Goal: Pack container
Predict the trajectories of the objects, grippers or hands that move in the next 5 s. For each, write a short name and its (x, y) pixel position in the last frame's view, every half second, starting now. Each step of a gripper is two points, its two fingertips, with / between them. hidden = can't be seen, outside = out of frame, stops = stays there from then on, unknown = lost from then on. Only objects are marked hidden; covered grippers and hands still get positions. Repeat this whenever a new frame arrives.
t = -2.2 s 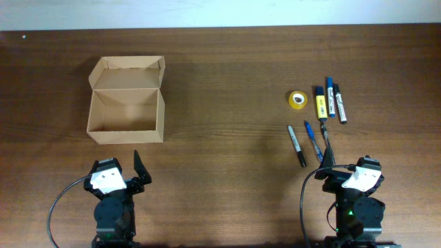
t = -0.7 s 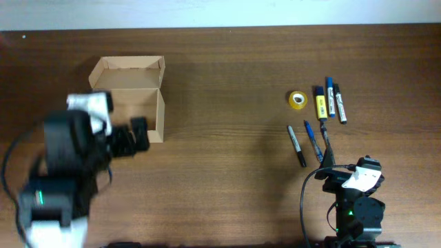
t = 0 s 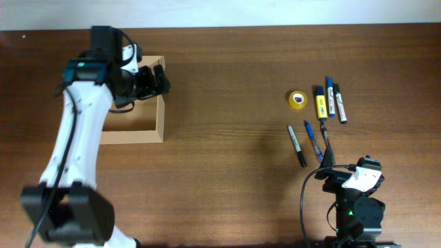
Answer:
open cardboard box: (127, 101) (127, 101) (128, 101) (150, 91) (197, 73) (213, 93) (216, 98) stops
robot's left gripper: (138, 96)/(169, 85) (149, 109)/(170, 106) (161, 108)/(161, 108) (185, 87)/(185, 87) (240, 83)/(240, 83) (248, 102)/(248, 102) (240, 103)/(260, 99) (233, 75)/(260, 74) (152, 38)/(182, 33) (19, 45)/(61, 24) outside/(38, 31)
robot's right gripper: (328, 149)/(365, 156) (328, 149)/(365, 156) (328, 149)/(365, 156) (328, 149)/(365, 156) (328, 149)/(365, 156) (328, 149)/(365, 156) (328, 149)/(365, 156) (328, 149)/(365, 156) (328, 149)/(365, 156) (315, 151)/(348, 153) (313, 98)/(347, 105)

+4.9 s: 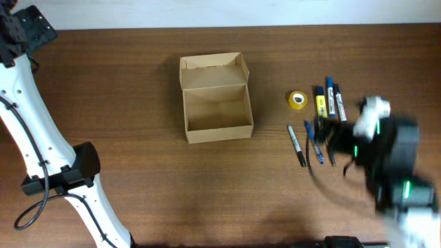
yellow tape roll: (298, 100) (298, 100) (298, 100) (298, 100) (298, 100) (297, 101) (292, 101) (295, 89) (296, 54) hidden hidden
robot's right gripper: (315, 116)/(350, 123) (292, 68)/(320, 75) (275, 89)/(302, 92) (277, 96)/(302, 97) (275, 97)/(300, 99) (276, 99)/(295, 100) (286, 101)/(286, 102) (291, 82)/(291, 82) (246, 62)/(246, 62) (200, 90)/(200, 90) (212, 113)/(212, 113)

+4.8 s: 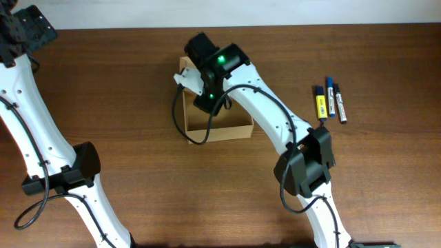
yellow highlighter with dark cap: (320, 103) (320, 103) (320, 103) (320, 103) (320, 103) (320, 103) (320, 103) (320, 103) (318, 104) (309, 70) (244, 89)
robot's right gripper: (207, 106)/(207, 105) (219, 120)/(221, 117) (216, 90)/(219, 86) (291, 52)/(298, 49) (315, 98)/(330, 97) (310, 99)/(327, 98) (307, 103)/(324, 103) (310, 105)/(327, 104) (318, 107)/(319, 107) (304, 71)/(306, 71) (220, 84)/(221, 82)

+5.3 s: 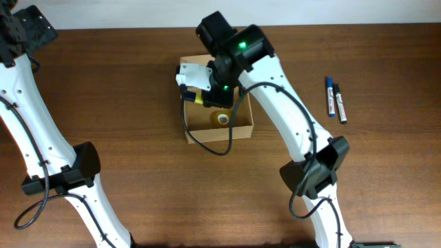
yellow highlighter with dark cap: (205, 100) (208, 105) stops
robot's right gripper: (206, 102)/(206, 100) (217, 112)/(217, 110) (216, 119)/(217, 107) (214, 92)/(217, 82) (327, 56)/(341, 51) (331, 98)/(343, 99) (325, 105)/(335, 106) (327, 106)/(338, 108) (318, 113)/(330, 113) (322, 105)/(336, 104) (322, 106)/(335, 105)

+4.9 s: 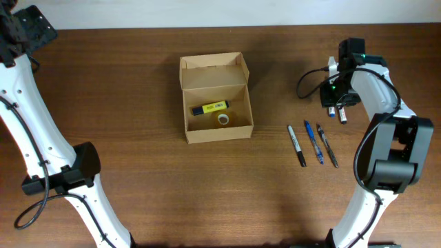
white marker with blue cap: (331, 96) (328, 96) (327, 97) (327, 84) (319, 36) (279, 66) (239, 95) (223, 110) stops
robot's right gripper: (323, 104)/(336, 103) (322, 111)/(331, 110) (325, 111)/(328, 111) (328, 110)/(328, 110) (299, 34)/(299, 34) (224, 83)/(224, 83) (235, 107)/(235, 107) (236, 118)/(238, 108) (234, 84)/(241, 72) (343, 61)/(361, 57) (334, 105)/(350, 106)

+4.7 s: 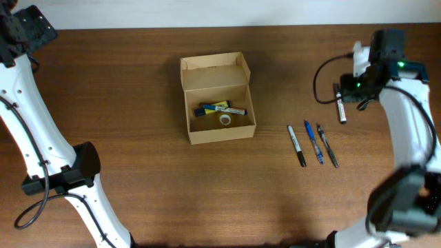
white marker with black cap: (340, 103) (340, 103) (340, 103) (340, 103) (336, 104) (328, 94) hidden (213, 85) (219, 101) (225, 114) (225, 113)
robot's right gripper: (340, 93)/(357, 92) (336, 107)/(351, 108) (338, 111)/(352, 112) (337, 115)/(346, 115) (339, 116)/(340, 116) (327, 102)/(327, 102) (262, 44)/(263, 43) (228, 93)/(228, 93) (233, 113)/(233, 113) (235, 107)/(238, 95) (295, 49)/(311, 37)

